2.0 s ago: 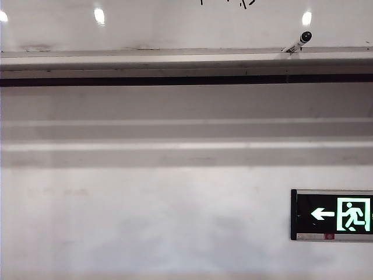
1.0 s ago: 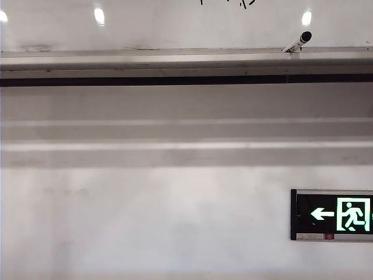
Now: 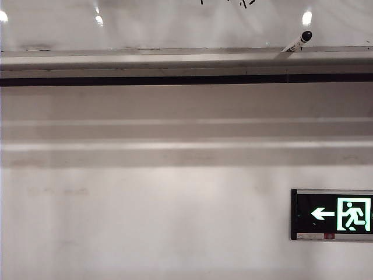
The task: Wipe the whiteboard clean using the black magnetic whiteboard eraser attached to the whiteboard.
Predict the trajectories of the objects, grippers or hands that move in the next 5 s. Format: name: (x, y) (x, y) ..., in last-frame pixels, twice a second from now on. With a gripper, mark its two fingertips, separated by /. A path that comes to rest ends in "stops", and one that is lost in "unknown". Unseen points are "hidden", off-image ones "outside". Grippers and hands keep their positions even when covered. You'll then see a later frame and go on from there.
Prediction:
black whiteboard eraser: hidden hidden hidden hidden (206, 7) (215, 0) (234, 0) (218, 11) (225, 0) (192, 12) hidden
black robot gripper: outside outside outside outside (204, 17)/(220, 0) outside outside (216, 22)/(231, 2) outside (191, 23)/(206, 3) outside

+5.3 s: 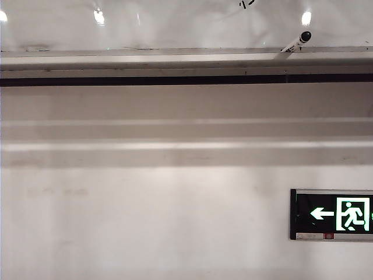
black whiteboard eraser: hidden (240, 30) (254, 14) (267, 0) (264, 0) (256, 0) hidden hidden hidden hidden (240, 3)

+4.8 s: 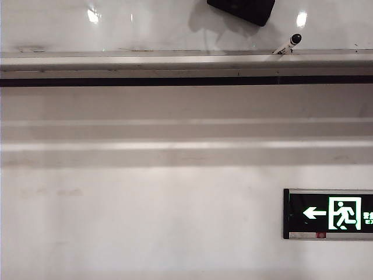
black whiteboard eraser: (241, 3) (239, 2) (237, 1) (240, 1) (241, 1) (244, 1) (247, 1) (264, 1) (276, 1) hidden hidden

